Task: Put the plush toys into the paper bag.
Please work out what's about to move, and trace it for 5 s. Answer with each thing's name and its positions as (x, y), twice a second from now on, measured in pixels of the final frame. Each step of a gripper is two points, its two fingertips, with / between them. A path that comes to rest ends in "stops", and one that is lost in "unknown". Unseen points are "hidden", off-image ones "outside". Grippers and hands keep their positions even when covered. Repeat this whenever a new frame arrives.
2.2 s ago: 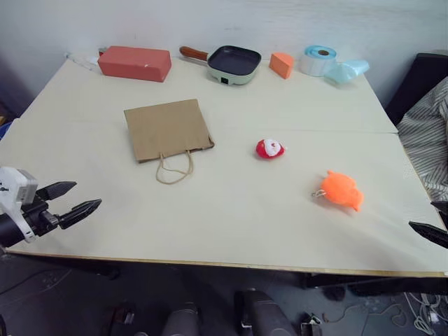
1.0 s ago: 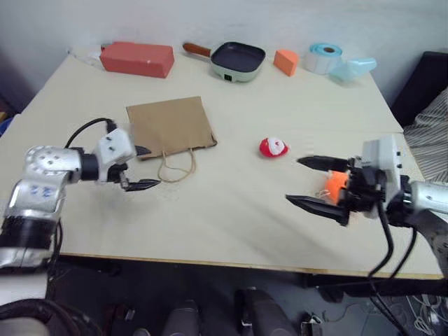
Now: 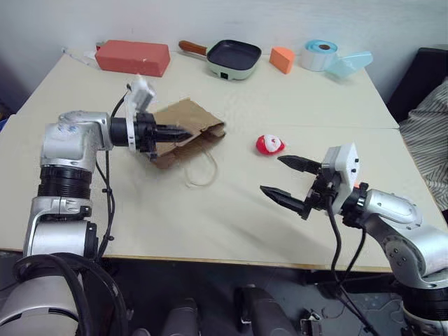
brown paper bag: (181, 133) (198, 161) (208, 167) (214, 175) (211, 180) (206, 179) (202, 179) (207, 180) (214, 179) (221, 175) (219, 176)
orange plush toy: (342, 190) (339, 184) (335, 183) (330, 181) (326, 179) (325, 178) (326, 180) (330, 182) (336, 185) (340, 187) (337, 185)
red and white Santa plush toy: (270, 145) (267, 144) (265, 143) (260, 142) (256, 142) (254, 142) (256, 143) (259, 144) (265, 145) (271, 146) (267, 145)
left gripper: (193, 134)/(191, 132) (223, 144)/(221, 142) (227, 126)/(225, 124) (232, 115)/(230, 113) (239, 109)/(236, 107) (237, 89)/(235, 87) (237, 87)/(235, 85) (239, 100)/(236, 98) (237, 109)/(234, 107) (229, 124)/(227, 122) (223, 131)/(221, 129)
right gripper: (260, 187)/(277, 158) (232, 175)/(241, 165) (221, 179)/(224, 176) (212, 190)/(214, 186) (196, 187)/(199, 182) (189, 187)/(192, 180) (187, 191)/(191, 184) (194, 193)/(197, 187) (231, 195)/(234, 189) (307, 200)/(316, 194) (350, 206)/(376, 196)

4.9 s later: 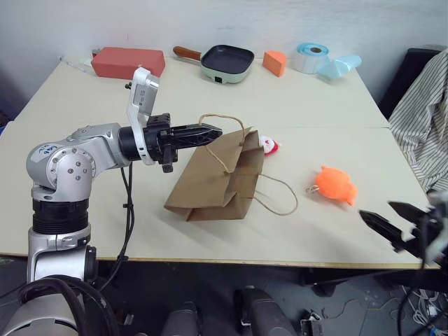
brown paper bag: (218, 176) (222, 175) (218, 173) (216, 172) (196, 172) (188, 172) (189, 172) (186, 172) (188, 172) (185, 172) (176, 173)
orange plush toy: (336, 185) (341, 178) (328, 150) (257, 152) (217, 162) (203, 176) (207, 190) (206, 190) (205, 187) (198, 182) (185, 179)
left gripper: (223, 132)/(221, 129) (222, 130)/(220, 127) (218, 126)/(216, 124) (220, 125)/(218, 123) (222, 122)/(220, 120) (214, 122)/(212, 120) (198, 126)/(196, 124) (197, 123)/(195, 121) (198, 122)/(196, 120) (201, 124)/(199, 122) (203, 126)/(201, 123)
right gripper: (359, 211)/(388, 202) (324, 186)/(341, 172) (316, 158)/(324, 149) (249, 161)/(255, 151) (212, 169)/(215, 160) (219, 166)/(227, 154) (261, 154)/(278, 134) (248, 150)/(266, 131) (231, 166)/(242, 151) (203, 191)/(206, 183) (196, 182)/(202, 169)

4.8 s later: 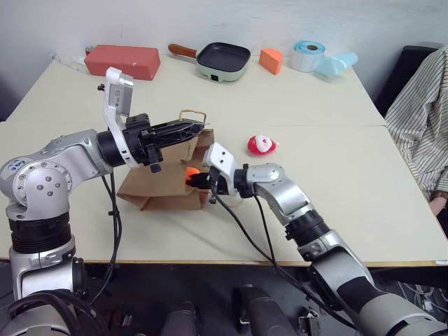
brown paper bag: (171, 173) (182, 173) (183, 173) (183, 172) (179, 169) (178, 168) (183, 169) (190, 170) (183, 171) (184, 167) (236, 158)
orange plush toy: (183, 178) (188, 179) (189, 179) (189, 179) (189, 172) (191, 175) (195, 181) (197, 181) (192, 180) (192, 176) (244, 158)
red and white Santa plush toy: (262, 145) hidden hidden (262, 153) (214, 150) hidden (192, 160) (195, 160) (190, 160) (188, 155) (234, 148)
left gripper: (205, 125)/(203, 123) (201, 126)/(199, 124) (201, 126)/(198, 124) (200, 125)/(198, 123) (202, 123)/(200, 121) (202, 122)/(200, 120) (200, 121)/(198, 119) (200, 121)/(198, 119) (197, 118)/(195, 116) (190, 111)/(188, 109) (190, 93)/(188, 91)
right gripper: (186, 183)/(189, 176) (212, 181)/(223, 159) (232, 168)/(242, 153) (252, 155)/(261, 147) (206, 151)/(213, 142) (183, 158)/(189, 139) (206, 182)/(214, 164) (260, 218)/(264, 216) (231, 191)/(234, 190) (250, 173)/(253, 171) (281, 97)/(285, 94)

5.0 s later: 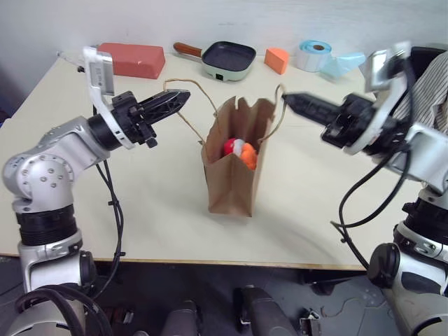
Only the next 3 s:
brown paper bag: (236, 158) (229, 161) (227, 162) (231, 162) (240, 163) (250, 163) (263, 173)
orange plush toy: (244, 158) (236, 164) (233, 166) (233, 166) hidden hidden hidden
red and white Santa plush toy: (234, 148) (227, 152) (224, 153) (224, 153) hidden hidden hidden
left gripper: (190, 93)/(188, 91) (171, 117)/(162, 107) (191, 163)/(176, 146) (215, 185)/(200, 168) (219, 176)/(208, 165) (223, 167)/(216, 162) (229, 169)/(225, 167)
right gripper: (281, 97)/(285, 94) (282, 115)/(289, 108) (275, 165)/(281, 158) (256, 194)/(259, 190) (266, 198)/(268, 195) (275, 203)/(278, 200) (302, 220)/(305, 210)

